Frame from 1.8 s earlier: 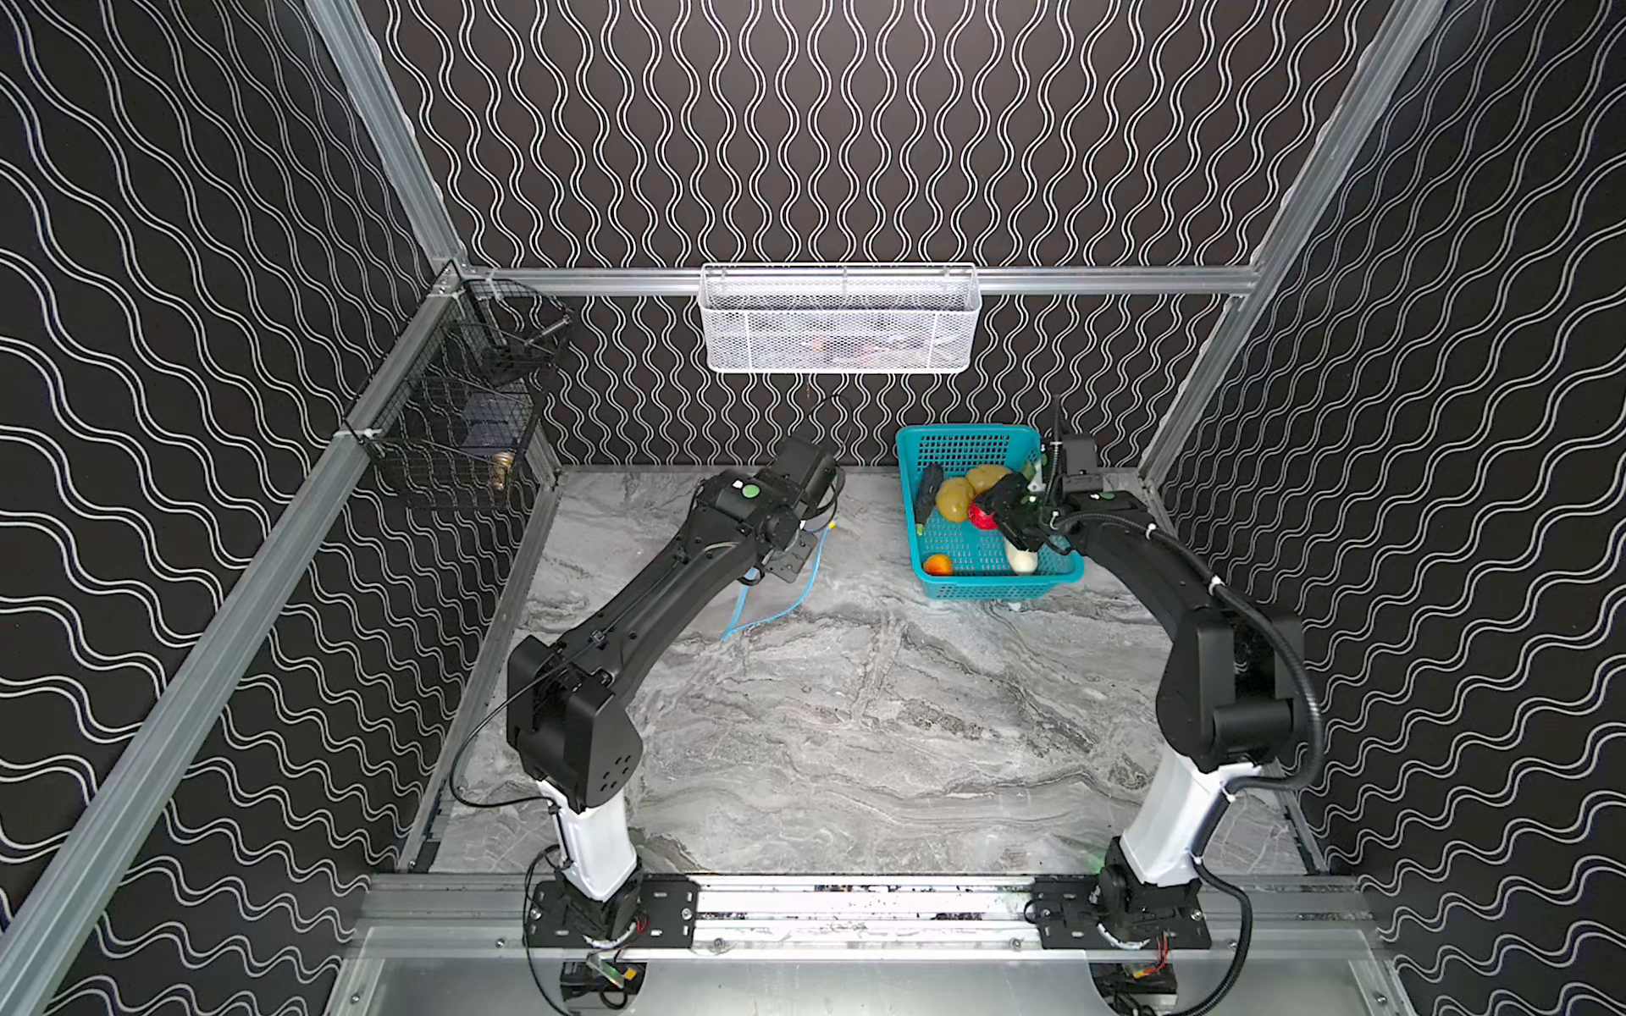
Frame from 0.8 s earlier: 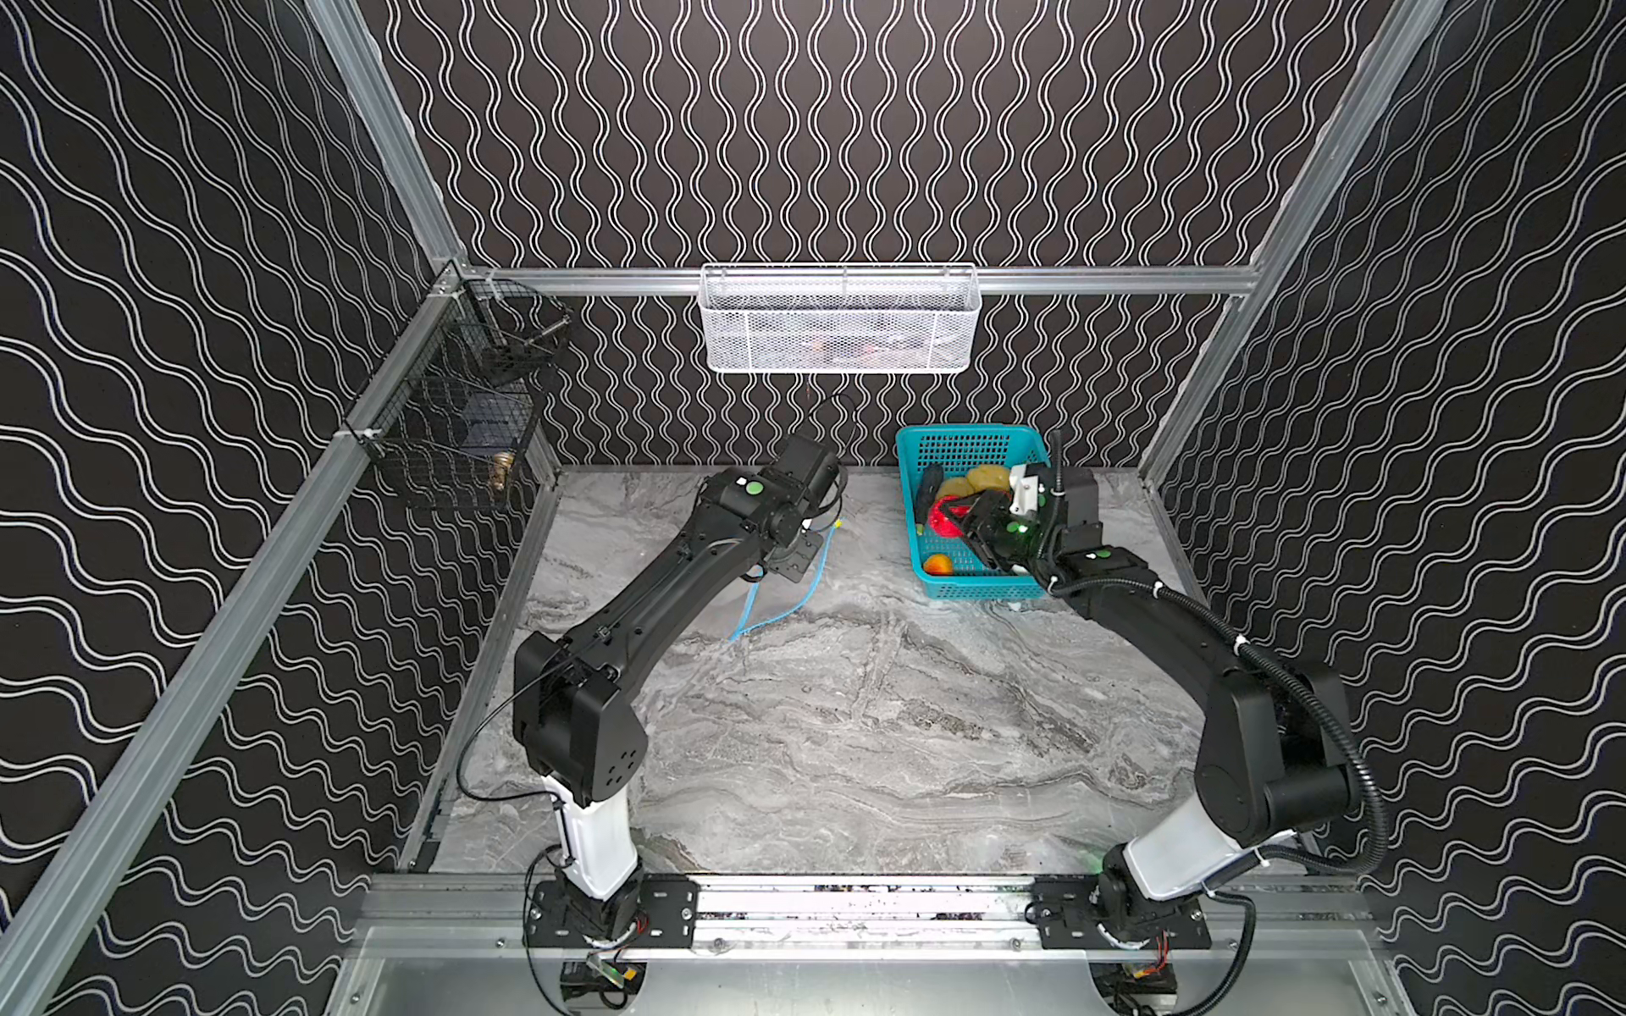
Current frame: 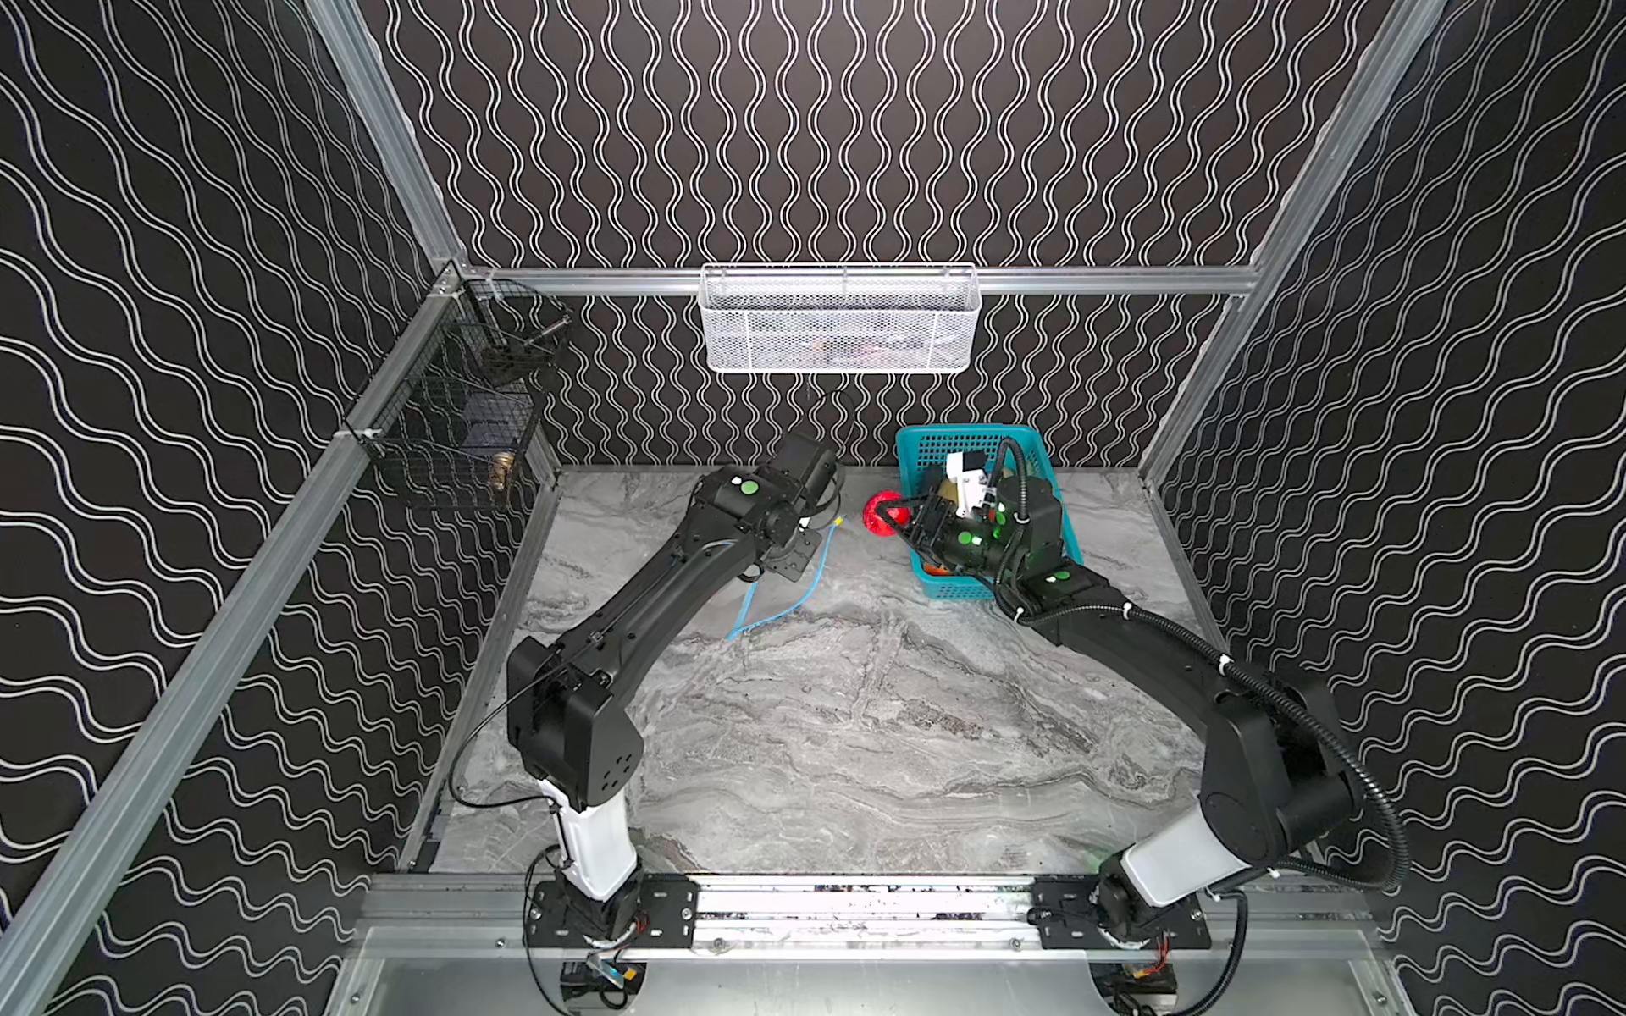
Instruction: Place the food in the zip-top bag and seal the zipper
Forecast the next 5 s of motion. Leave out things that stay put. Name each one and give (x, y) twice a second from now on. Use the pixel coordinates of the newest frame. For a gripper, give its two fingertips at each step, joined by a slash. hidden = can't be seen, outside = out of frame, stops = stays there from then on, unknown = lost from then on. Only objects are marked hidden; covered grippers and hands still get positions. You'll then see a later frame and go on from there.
clear zip-top bag with blue zipper: (760, 577) (757, 577) (757, 577) (755, 577) (753, 577) (755, 576) (754, 573) (752, 562) (757, 536) (763, 540) (754, 549)
red toy pepper: (882, 516) (851, 531) (824, 552) (794, 568) (767, 578) (745, 588) (726, 584) (723, 579) (733, 561) (749, 559) hidden
left gripper: (752, 579)/(760, 582) (752, 579)/(760, 582) (751, 578)/(758, 580) (749, 575)/(757, 578) (753, 570)/(761, 573) (757, 566)/(764, 569) (754, 566)/(761, 569) (749, 563)/(756, 566) (763, 543)/(770, 546) (773, 543)/(781, 545) (759, 551)/(767, 554)
right gripper: (877, 511)/(889, 528) (846, 528)/(859, 544) (823, 548)/(832, 563) (798, 561)/(804, 578) (793, 552)/(796, 578) (798, 545)/(797, 578) (811, 538)/(803, 570) (814, 530)/(805, 557) (833, 508)/(827, 530) (878, 498)/(868, 526) (910, 492)/(900, 520)

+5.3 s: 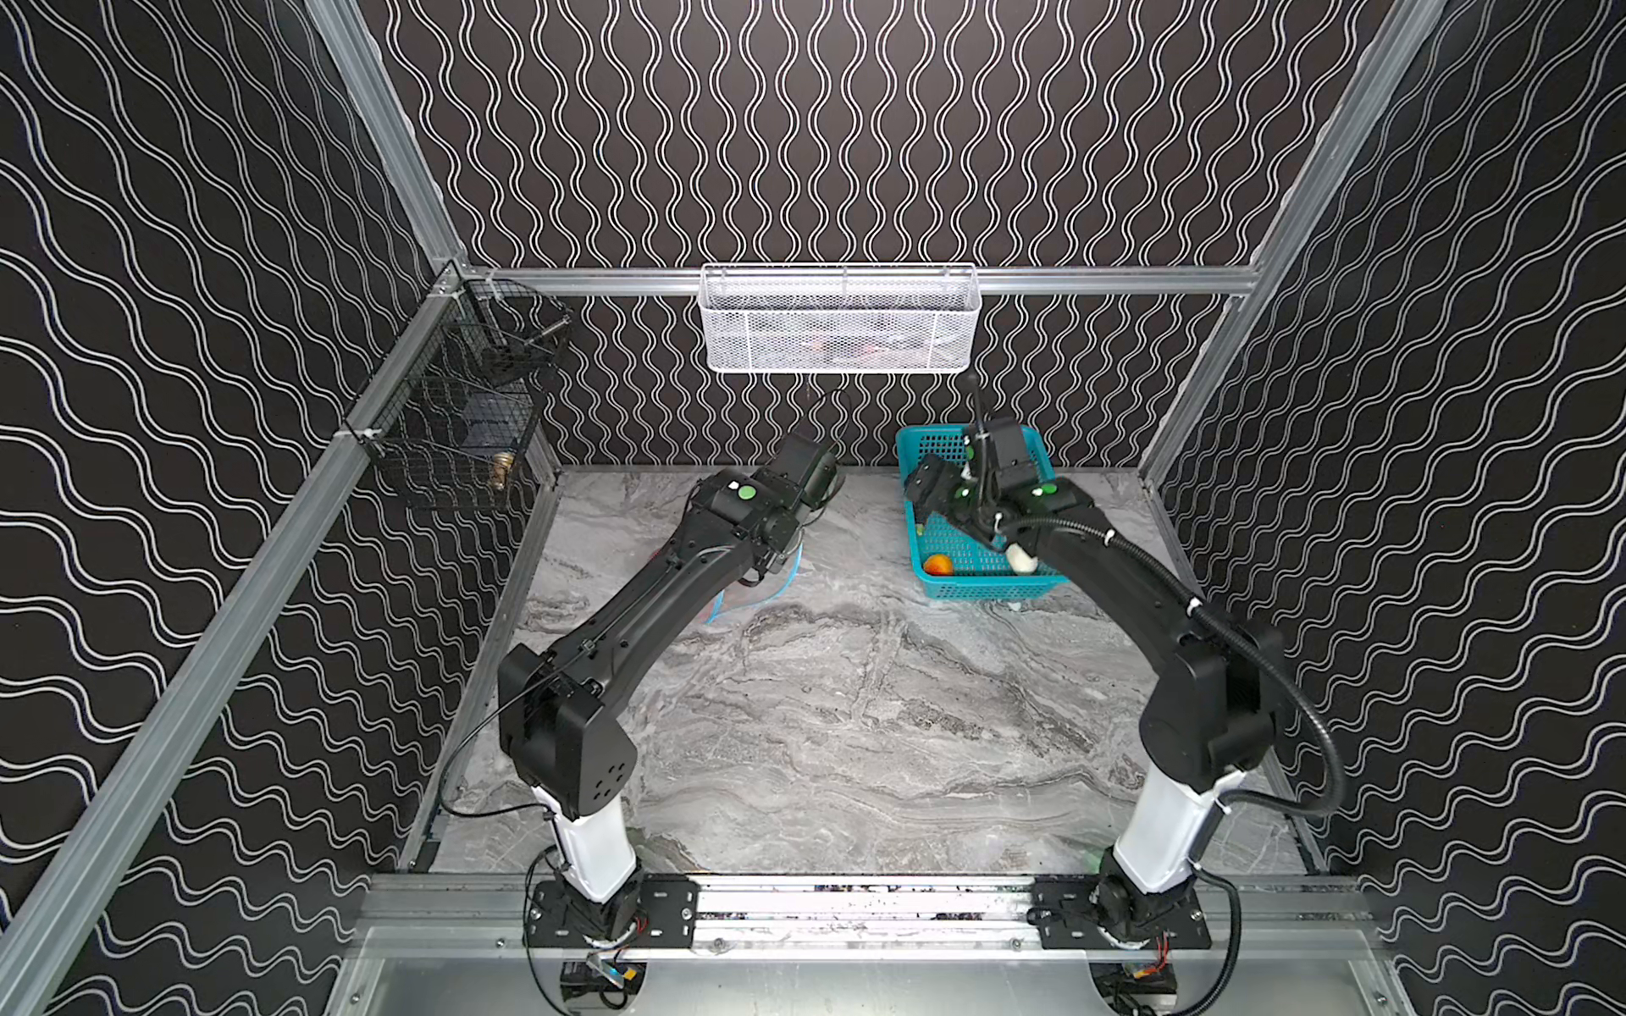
clear zip-top bag with blue zipper: (744, 559) (742, 559) (729, 561) (717, 565) stops
red toy pepper: (706, 589) (704, 592) (686, 597) stops
left gripper: (742, 559)/(749, 561) (737, 561)/(744, 564) (719, 566)/(727, 569) (704, 573)/(712, 575) stops
right gripper: (917, 475)/(910, 503) (948, 460)/(940, 488) (988, 478)/(981, 508) (982, 486)/(978, 514) (979, 482)/(985, 511) (976, 478)/(994, 509) (976, 482)/(998, 510) (976, 487)/(996, 511) (986, 469)/(1004, 494) stops

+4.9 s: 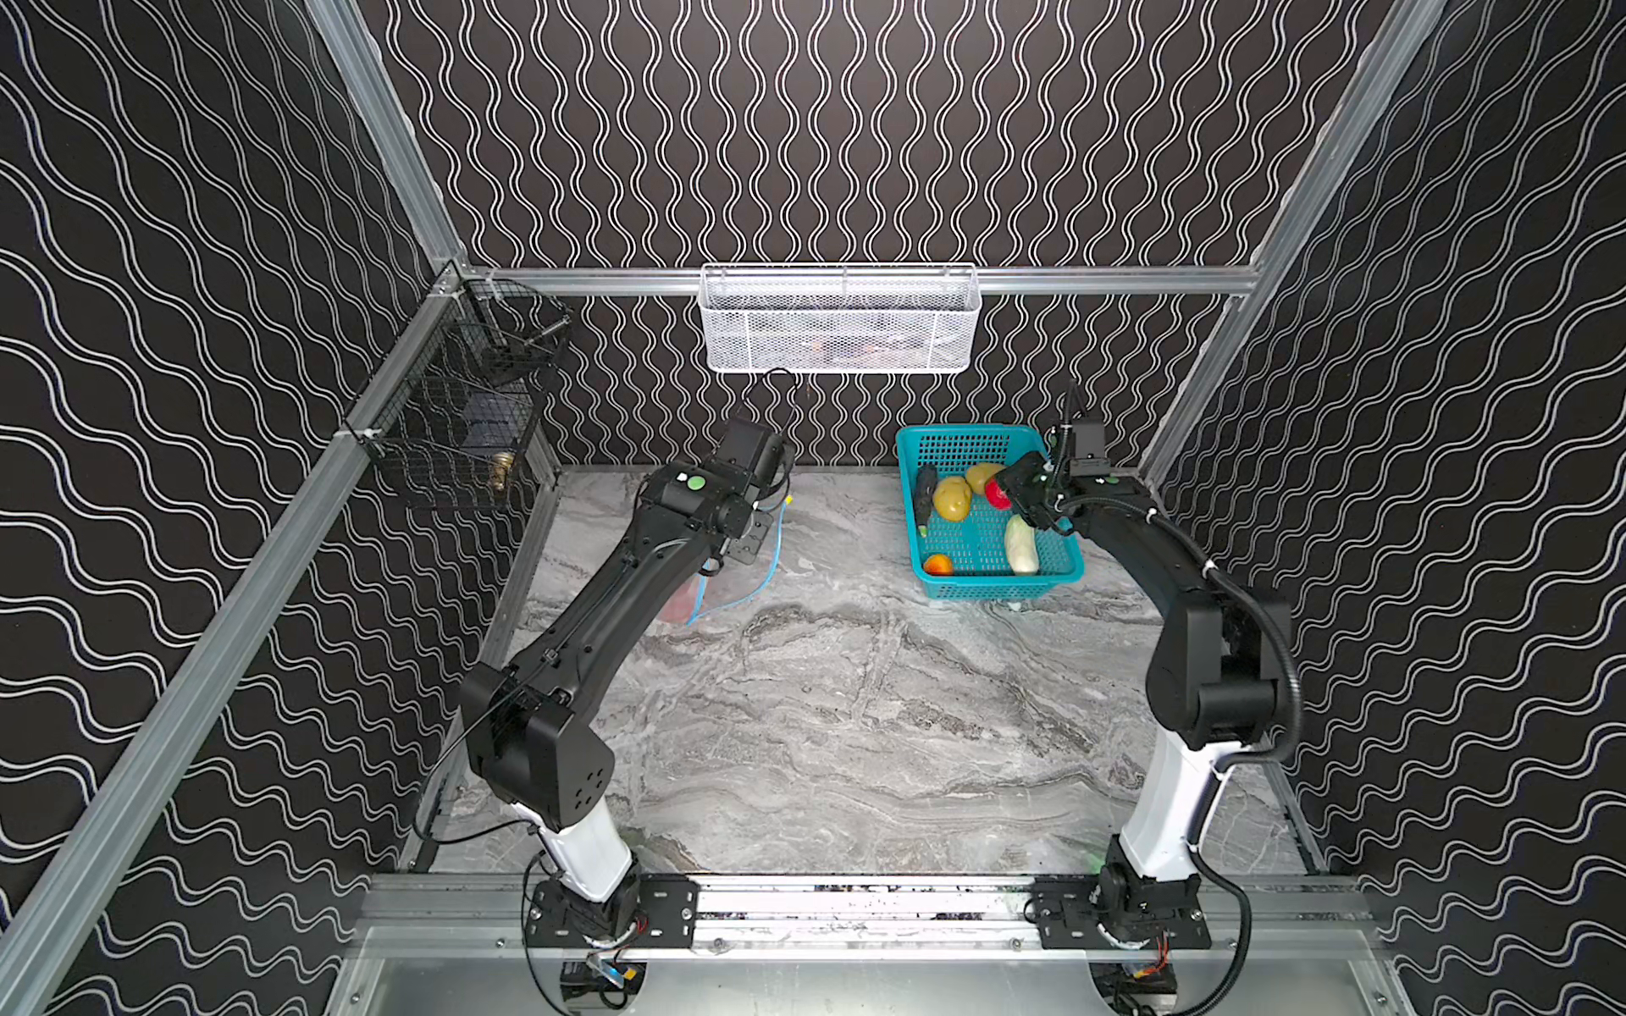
red toy apple: (999, 493) (993, 493) (961, 491) (918, 495) (884, 495) (845, 495) (816, 508) (792, 531) (768, 539) (744, 544) (730, 570)
right gripper: (993, 478)/(1009, 503) (988, 478)/(1004, 503) (958, 478)/(970, 502) (916, 486)/(926, 505) (881, 487)/(891, 505) (843, 486)/(853, 505) (814, 500)/(824, 518) (788, 517)/(800, 537) (769, 524)/(778, 546) (752, 528)/(757, 551) (766, 510)/(763, 541)

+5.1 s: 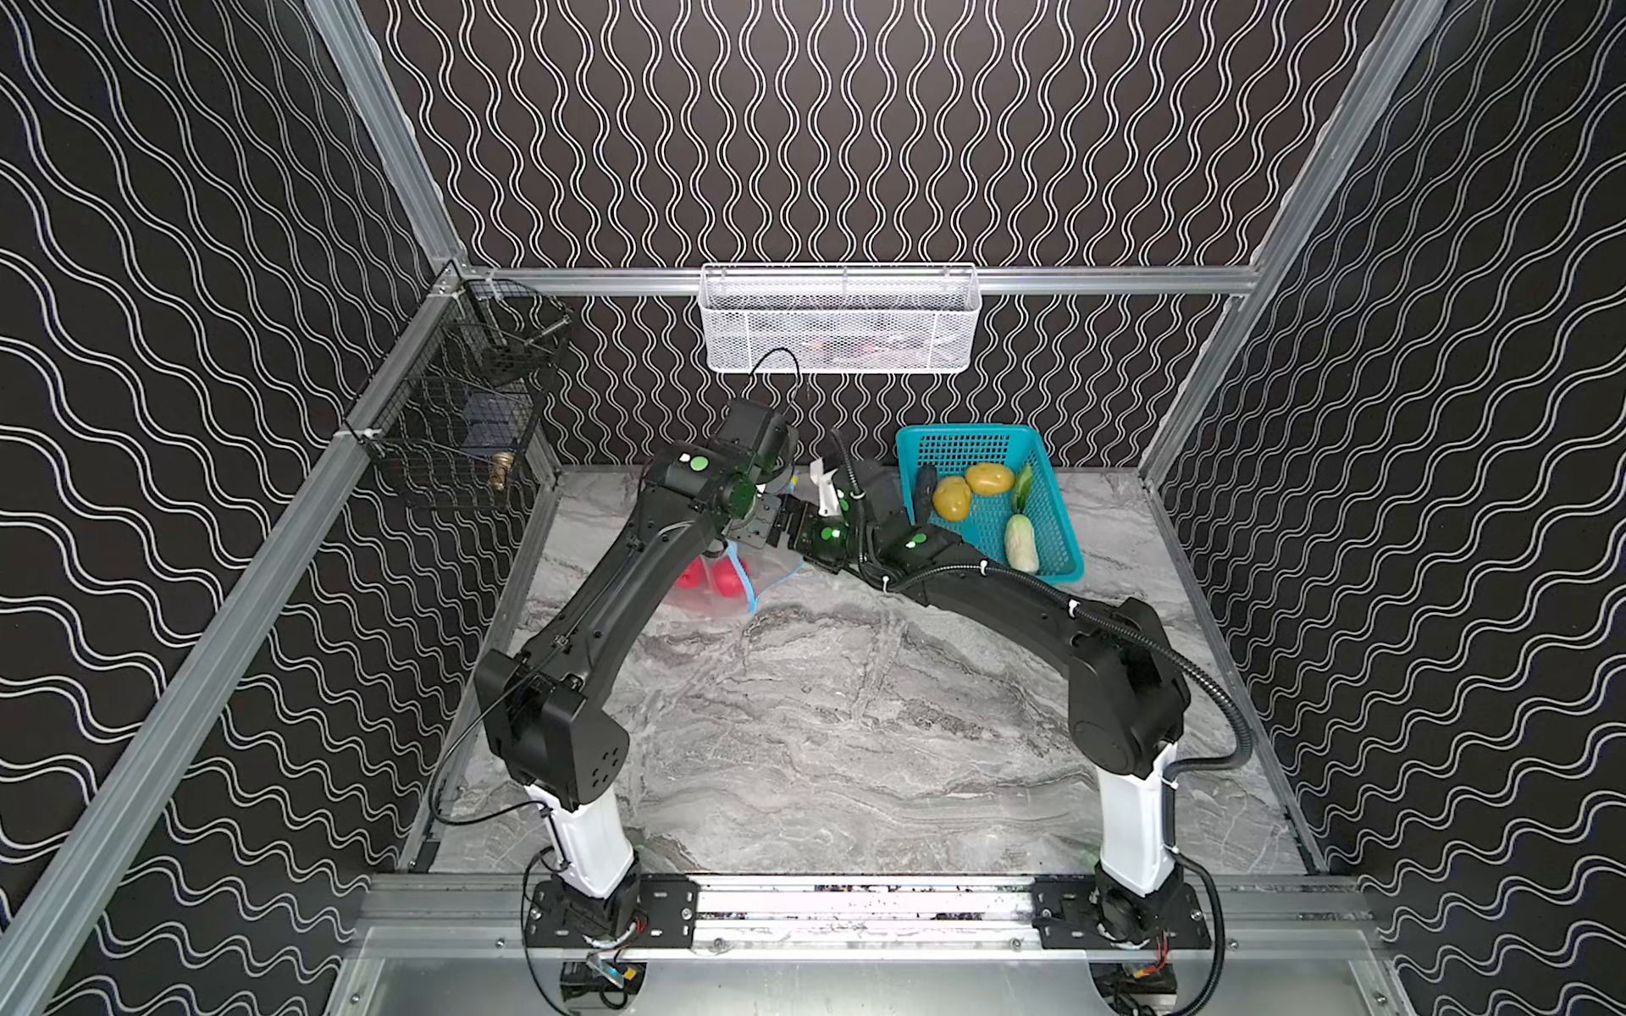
red toy apple: (727, 577) (700, 579) (691, 582) (688, 587) stops
left gripper: (724, 544)/(732, 546) (717, 550)/(725, 553) (709, 559)/(716, 561) (704, 569)/(711, 572) stops
right gripper: (770, 505)/(765, 538) (776, 503)/(769, 536) (780, 493)/(775, 523) (813, 485)/(808, 516) (849, 484)/(843, 515) (885, 483)/(879, 514) (917, 483)/(910, 513) (937, 484)/(929, 515) (942, 492)/(935, 523) (935, 516)/(942, 542) (935, 545)/(961, 560)

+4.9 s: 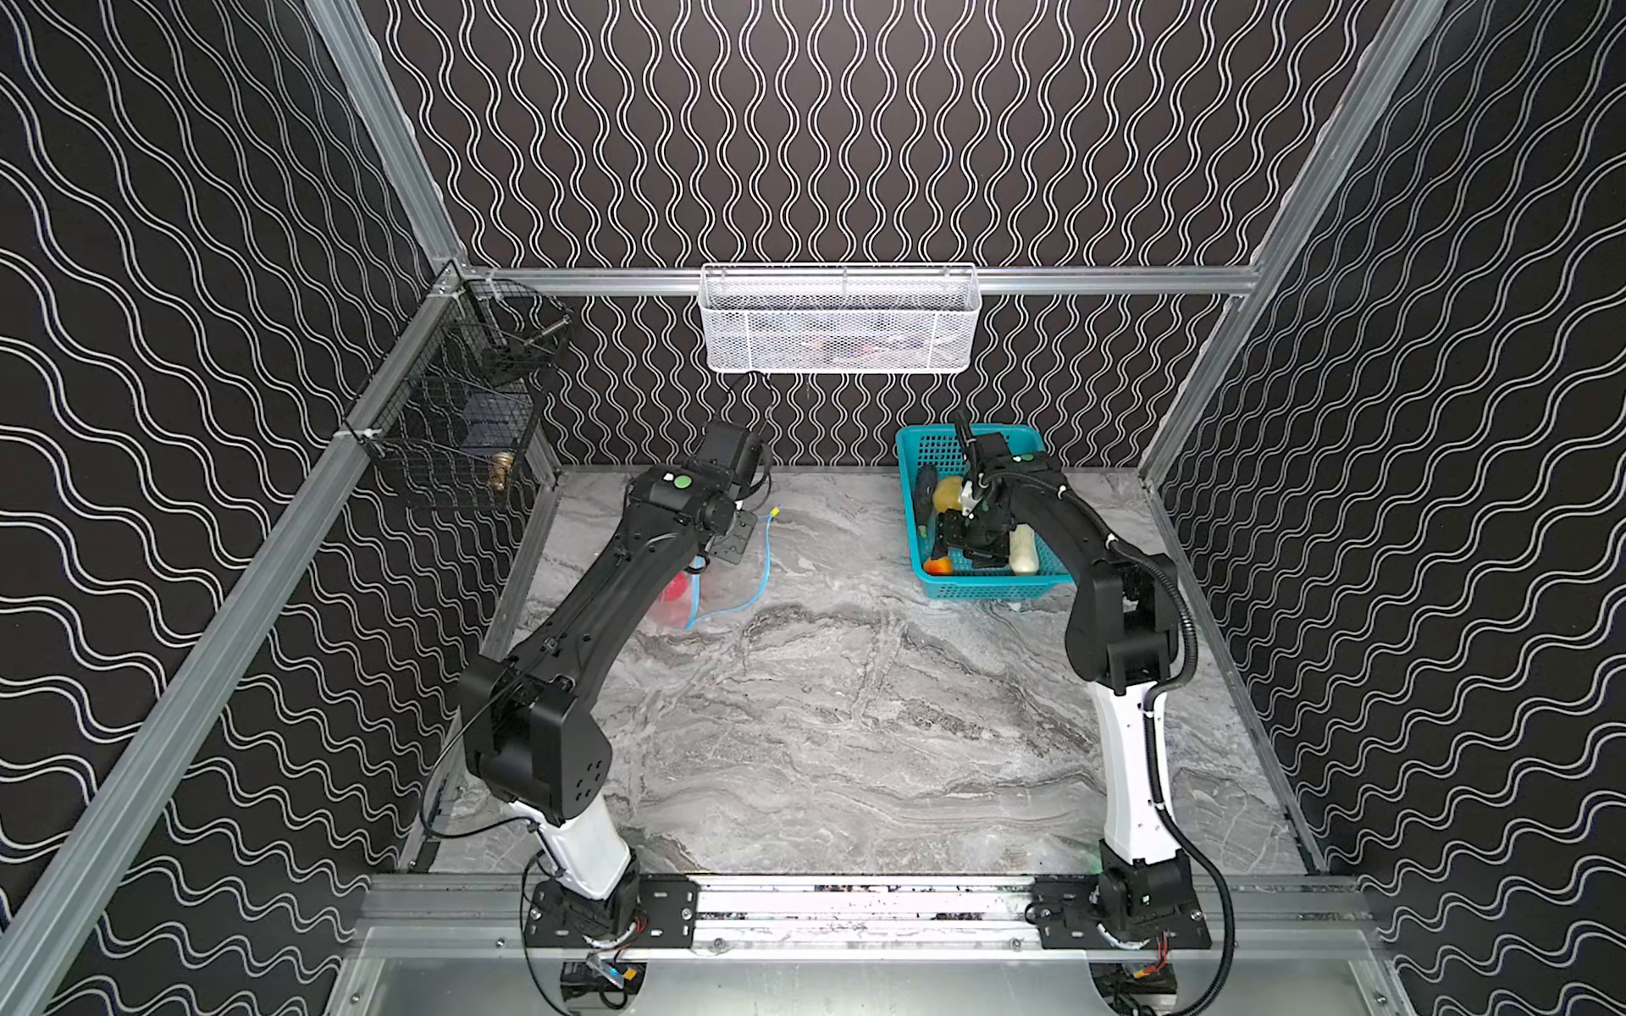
clear zip-top bag with blue zipper: (706, 571) (706, 571) (706, 571) (706, 569) (711, 561) (719, 556) (725, 548) stops
red toy pepper: (668, 584) (668, 584) (668, 584) (671, 584) (673, 582) (683, 577) (690, 572) (693, 574) (692, 570) stops
red toy apple: (676, 587) (676, 587) (676, 587) (678, 587) (683, 582) (691, 577) (697, 572) (701, 574) (699, 570) stops
red-orange toy mango: (938, 564) (945, 564) (948, 564) (948, 559) (945, 544) (953, 531) (953, 520) (932, 508) (903, 499) (877, 500) (846, 505)
left gripper: (694, 566)/(701, 569) (694, 564)/(701, 566) (694, 564)/(701, 566) (694, 566)/(701, 569) (699, 559)/(706, 561) (709, 546)/(716, 549) (719, 542)/(727, 544) (724, 543)/(731, 546) (724, 539)/(732, 542) (730, 529)/(737, 532) (732, 525)/(740, 528)
right gripper: (935, 541)/(960, 559) (935, 556)/(963, 564) (938, 556)/(963, 564) (935, 546)/(963, 556) (932, 531)/(960, 541) (940, 518)/(966, 531) (942, 505)/(966, 522) (924, 493)/(943, 511) (893, 484)/(911, 502) (865, 485)/(885, 502) (834, 491)/(854, 509)

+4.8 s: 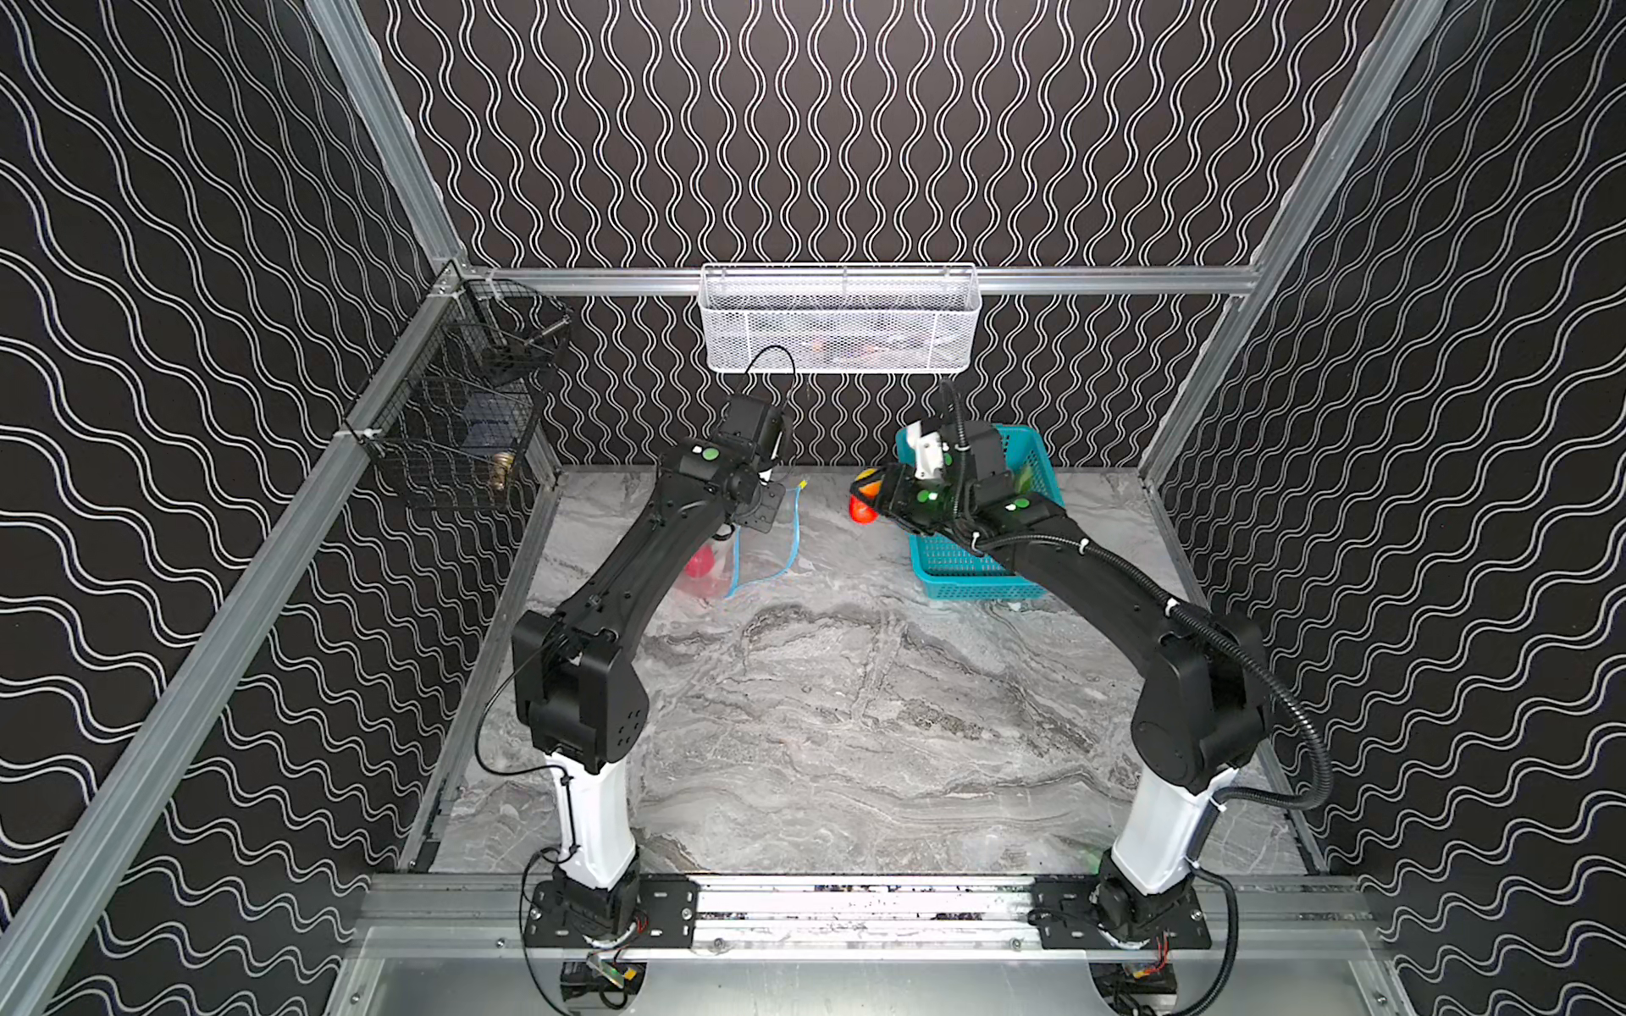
red-orange toy mango: (864, 503) (821, 508) (808, 524) (797, 534) (790, 535) (782, 535) (770, 541) (753, 554) (735, 566) stops
right gripper: (851, 488)/(871, 505) (808, 495)/(828, 513) (800, 511)/(816, 529) (793, 521)/(806, 539) (788, 521)/(800, 540) (783, 521)/(794, 541) (785, 514)/(795, 536) (796, 499)/(808, 523) (808, 483)/(821, 511) (852, 471)/(854, 497) (888, 474)/(883, 500)

